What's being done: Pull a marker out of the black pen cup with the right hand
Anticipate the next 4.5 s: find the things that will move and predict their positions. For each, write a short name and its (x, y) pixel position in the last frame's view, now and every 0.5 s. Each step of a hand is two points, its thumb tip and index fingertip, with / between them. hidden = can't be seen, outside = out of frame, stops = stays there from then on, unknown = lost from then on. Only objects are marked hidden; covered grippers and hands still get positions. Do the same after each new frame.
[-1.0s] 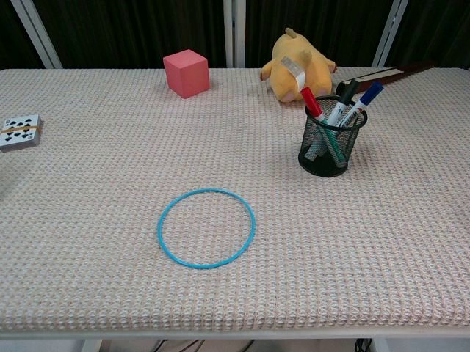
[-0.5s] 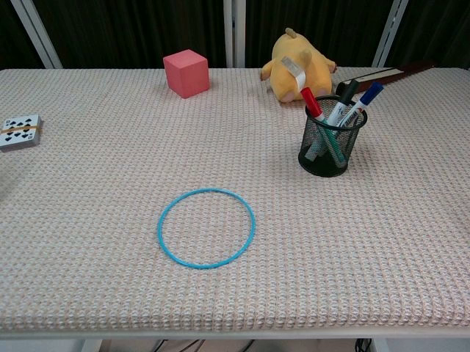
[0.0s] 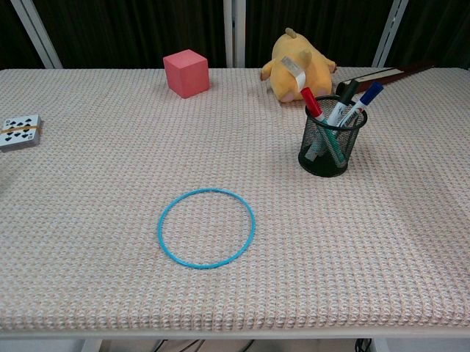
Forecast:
white marker with blue cap: (350, 117) (350, 117) (350, 117) (350, 117) (349, 117) (348, 116) (349, 107) (394, 55) (449, 70) (432, 134)
right robot hand: outside (426, 113)/(416, 76) (388, 107)/(377, 82) (371, 105)/(362, 88) (367, 105)/(360, 93) (362, 105)/(360, 97) (361, 95)/(363, 88) (413, 42)/(418, 31) outside (449, 155)/(443, 133)

